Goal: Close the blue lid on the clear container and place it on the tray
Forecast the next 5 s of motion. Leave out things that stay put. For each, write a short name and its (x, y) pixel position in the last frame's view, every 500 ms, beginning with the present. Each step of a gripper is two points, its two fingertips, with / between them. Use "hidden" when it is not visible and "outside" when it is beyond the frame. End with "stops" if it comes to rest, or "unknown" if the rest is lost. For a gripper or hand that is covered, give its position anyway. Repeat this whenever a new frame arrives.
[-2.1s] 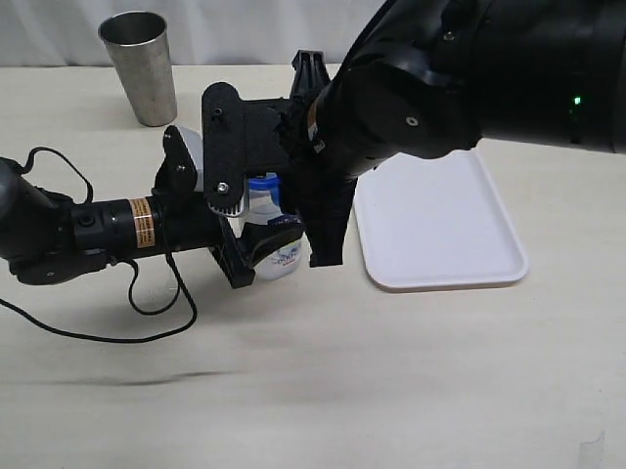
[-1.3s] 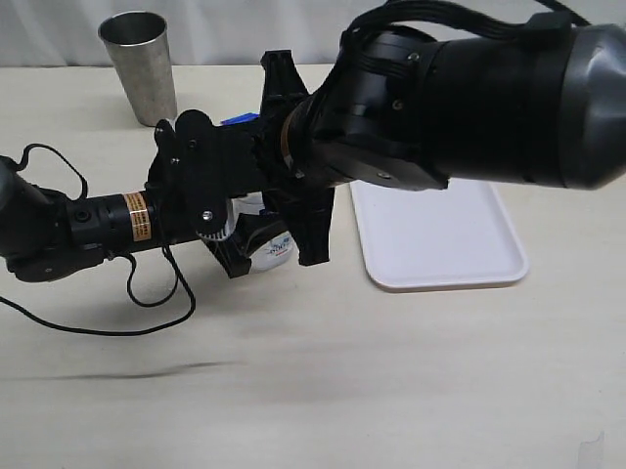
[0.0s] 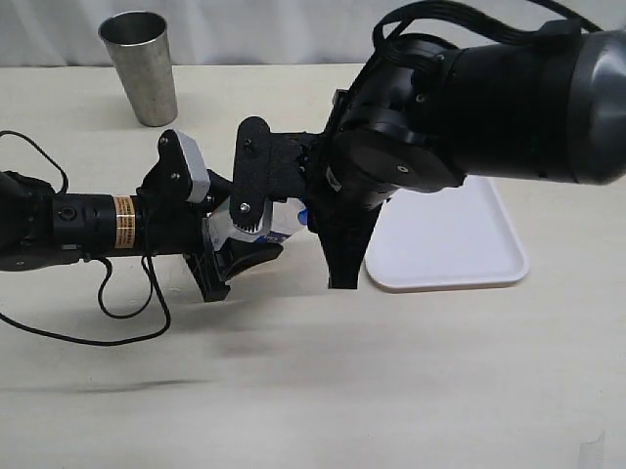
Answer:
clear container with blue lid: (270, 209) (267, 203) (268, 204) (269, 207) (268, 206) (266, 203) (267, 208) (272, 234) (269, 256) (262, 257) (259, 266)
left gripper: (284, 249)/(274, 193) (291, 243)/(280, 190) (291, 243)/(280, 190) (290, 243)/(280, 190) (289, 240)/(279, 189) (288, 237)/(278, 186) (289, 246)/(280, 190) (288, 279)/(288, 206) (279, 292)/(285, 217) (272, 297)/(283, 220) (266, 303)/(281, 225)
right gripper: (306, 215)/(304, 186) (290, 172)/(287, 147) (230, 129)/(221, 116) (245, 179)/(236, 169) (244, 181)/(236, 171) (238, 180)/(231, 170) (236, 185)/(227, 175) (242, 197)/(229, 187) (275, 236)/(268, 221) (287, 245)/(281, 228) (285, 257)/(281, 237)

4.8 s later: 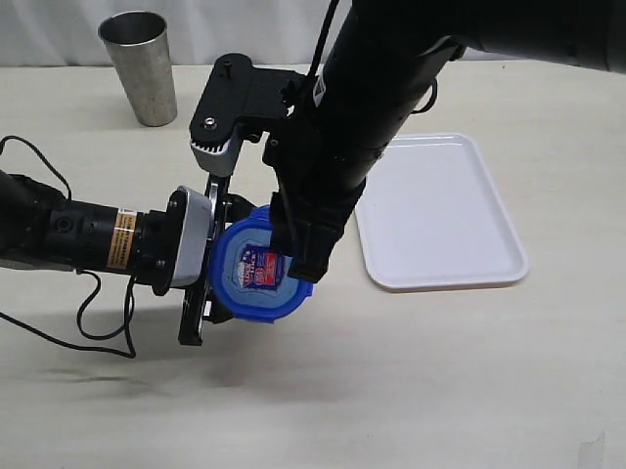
clear container with blue lid: (258, 262) (259, 273) (262, 249) (264, 213) stops
left gripper: (267, 302)/(282, 226) (264, 305)/(280, 224) (280, 290)/(284, 213) (296, 250)/(288, 192) stops
right gripper: (285, 252)/(280, 234) (287, 264)/(282, 243) (291, 230)/(284, 215) (323, 158)/(299, 86) outside outside outside outside outside outside outside

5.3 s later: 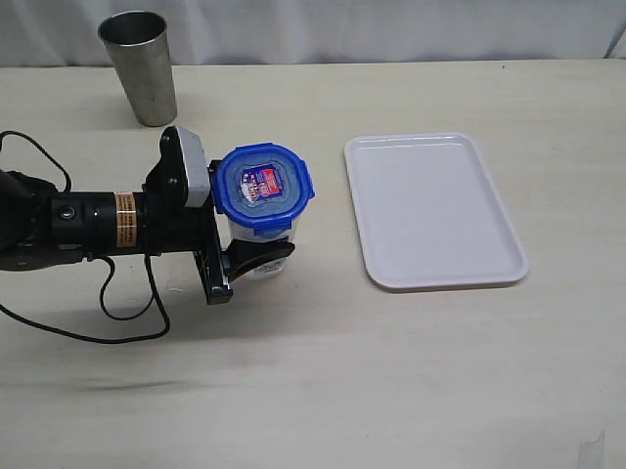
clear container with blue lid: (264, 210) (264, 210) (264, 210) (264, 210) (264, 210) (264, 202) (265, 192) (290, 165) (352, 132) (368, 114) (384, 96)
left gripper: (295, 247)/(288, 191) (295, 247)/(288, 191) (295, 247)/(288, 191) (295, 247)/(288, 191) (295, 247)/(288, 191) (297, 239)/(288, 182) (298, 228)/(288, 172) (319, 202)/(305, 147) (355, 171)/(347, 106) (367, 148)/(380, 90) (387, 124)/(417, 81)

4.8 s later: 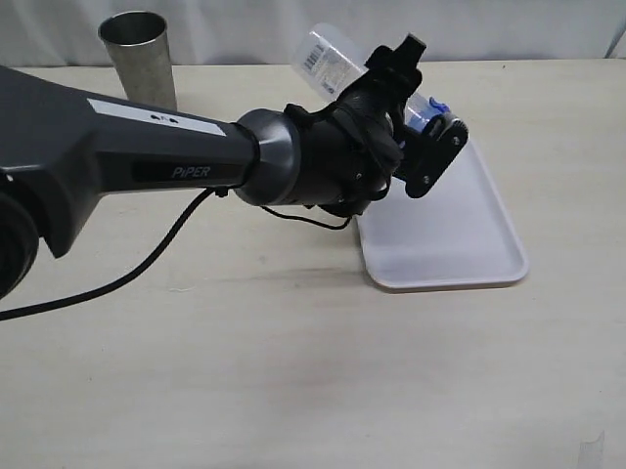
clear container with blue lid: (377, 94) (396, 99) (448, 136) (494, 136) (484, 154) (484, 155) (485, 157) (482, 168) (479, 172) stops
left gripper: (379, 122)/(409, 79) (399, 127)/(430, 84) (449, 172)/(460, 101) (519, 167)/(493, 122) (519, 177)/(494, 140) (519, 179)/(494, 141) (517, 183)/(494, 144) (517, 186)/(493, 146) (509, 199)/(491, 151) (502, 197)/(485, 149) (492, 203)/(476, 152)

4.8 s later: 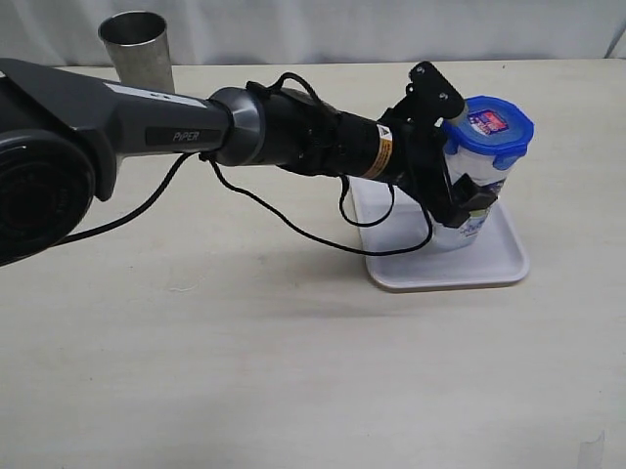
left gripper: (497, 197)/(480, 149) (485, 212)/(471, 156) (480, 210)/(464, 156) (470, 204)/(453, 156) (458, 194)/(440, 160) (439, 180)/(425, 160) (406, 163)/(396, 144) (368, 159)/(359, 129) (304, 181)/(293, 135) (241, 202)/(228, 142) outside

